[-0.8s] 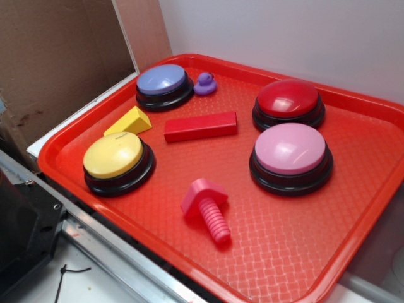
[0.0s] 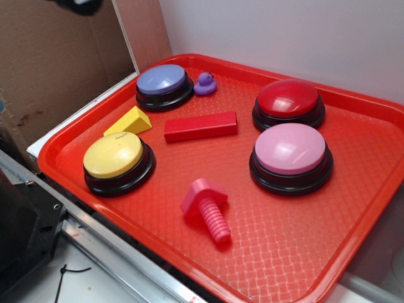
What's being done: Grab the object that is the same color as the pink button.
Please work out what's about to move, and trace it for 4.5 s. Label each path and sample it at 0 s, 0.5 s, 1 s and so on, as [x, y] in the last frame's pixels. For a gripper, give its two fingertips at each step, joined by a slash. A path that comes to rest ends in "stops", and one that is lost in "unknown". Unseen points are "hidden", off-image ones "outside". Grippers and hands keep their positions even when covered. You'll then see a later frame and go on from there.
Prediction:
pink plastic toy bolt: [206, 208] [206, 208] [206, 208] [206, 208] [206, 208] [206, 208] [206, 208] [205, 209] [202, 186] [198, 158]
robot's right gripper: [67, 3]/[93, 15] [173, 80]/[187, 116] [161, 95]/[174, 135] [128, 127]/[171, 156] [148, 145]/[180, 172] [191, 170]/[221, 203] [177, 177]/[207, 209] [188, 193]/[216, 227] [195, 207]/[209, 225] [184, 174]/[198, 188]

